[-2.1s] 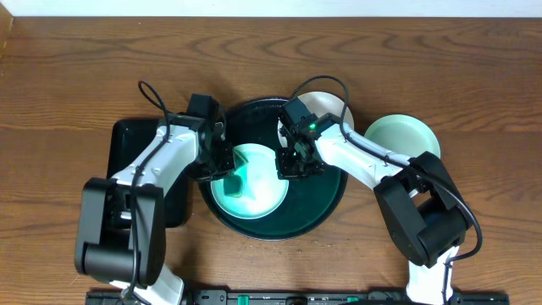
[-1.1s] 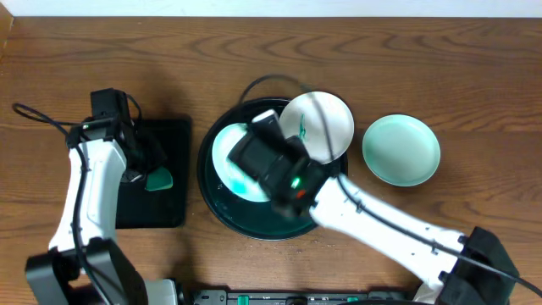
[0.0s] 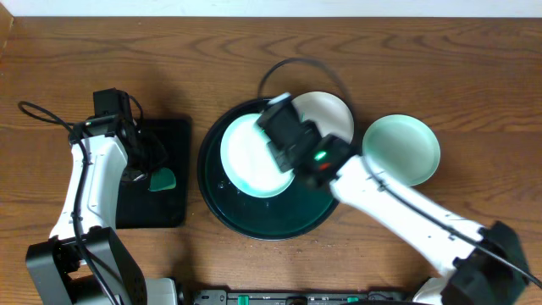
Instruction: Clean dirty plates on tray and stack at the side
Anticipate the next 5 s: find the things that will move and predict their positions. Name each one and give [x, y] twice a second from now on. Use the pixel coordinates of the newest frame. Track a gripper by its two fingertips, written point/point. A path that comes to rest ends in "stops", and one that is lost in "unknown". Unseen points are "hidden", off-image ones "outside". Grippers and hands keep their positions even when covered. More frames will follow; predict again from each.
green sponge: [161, 168] [161, 168] [161, 167] [161, 166] [161, 166] [161, 166] [169, 163] [194, 156] [234, 159] [255, 165] [259, 158]
mint green plate: [258, 156] [372, 106] [402, 145] [401, 147] stops
white plate: [316, 128] [316, 128] [316, 128] [316, 128] [316, 128] [298, 134] [271, 152] [264, 161] stops
robot's left gripper: [154, 167]/[155, 166] [154, 166]/[155, 165] [153, 165]/[155, 164] [153, 165]/[155, 164] [153, 164]/[155, 163] [153, 164]/[155, 163] [161, 162]/[163, 161] [188, 154]/[190, 153] [241, 153]/[243, 153] [258, 164]/[260, 164] [251, 157]/[253, 157]
robot's right gripper: [294, 134]/[294, 134] [424, 110]/[424, 110] [441, 154]/[442, 154] [405, 120]/[427, 125] [350, 113]/[363, 112] [343, 121]/[343, 121] [300, 144]/[300, 144] [299, 158]/[299, 158] stops

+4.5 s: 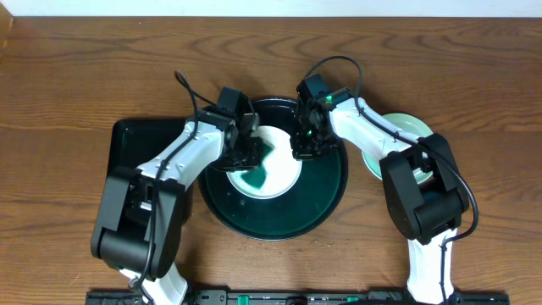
green sponge: [255, 165] [259, 158] [253, 160] [254, 158] [254, 161] [254, 164] [258, 164] [263, 164] [232, 157] [202, 149] [171, 141]
robot's left gripper: [258, 164]/[260, 164] [251, 157]/[253, 157] [241, 158]/[242, 158] [260, 161]/[261, 161] [242, 154]/[244, 154] [262, 164]/[263, 164] [232, 160]/[234, 160] [263, 163]/[265, 163] [259, 157]/[260, 156] [223, 150]/[225, 150] [165, 133]/[168, 133]

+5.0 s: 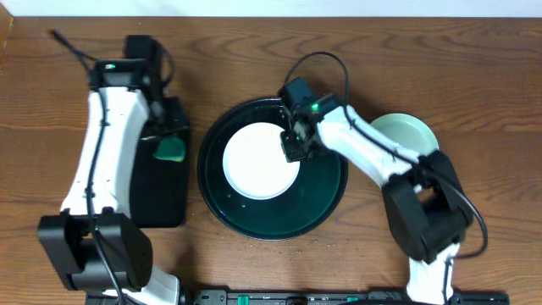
green sponge: [171, 141] [163, 142] [155, 143] [155, 143] [155, 143] [155, 143] [155, 143] [154, 152] [152, 161] stops
white plate: [261, 161] [269, 141] [278, 122] [279, 121] [308, 125] [401, 136] [400, 148] stops
robot's left gripper: [165, 133]/[168, 133] [149, 136]/[151, 135] [149, 136]/[151, 135] [149, 136]/[151, 135] [149, 136]/[151, 135] [149, 136]/[151, 135] [149, 135]/[151, 135] [150, 136]/[152, 135] [141, 165]/[161, 160] [125, 133]/[156, 125] [112, 125]/[146, 115]
robot's right gripper: [298, 152]/[298, 152] [307, 124]/[307, 124] [299, 120]/[299, 120] [310, 124]/[310, 124] [352, 117]/[352, 117] [443, 149]/[443, 149] [430, 156]/[448, 165] [377, 114]/[401, 117] [359, 119]/[385, 119] [361, 119]/[393, 116] [400, 86]/[457, 74]

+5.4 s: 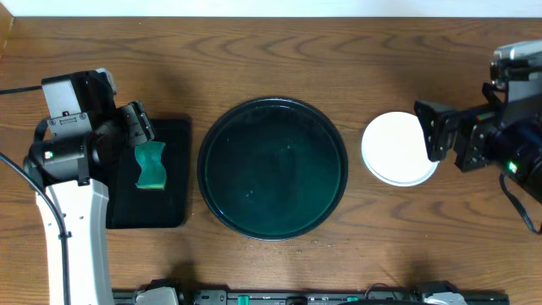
robot's left gripper: [112, 125]/[146, 115] [112, 125]/[146, 115] [112, 125]/[146, 115] [112, 125]/[146, 115] [112, 125]/[146, 115] [112, 125]/[146, 115] [110, 125]/[144, 115] [126, 141]/[162, 136] [142, 172]/[176, 170] stops
robot's right gripper: [419, 105]/[483, 89] [444, 108]/[516, 97] [411, 154]/[468, 145] [393, 173]/[442, 165] stops

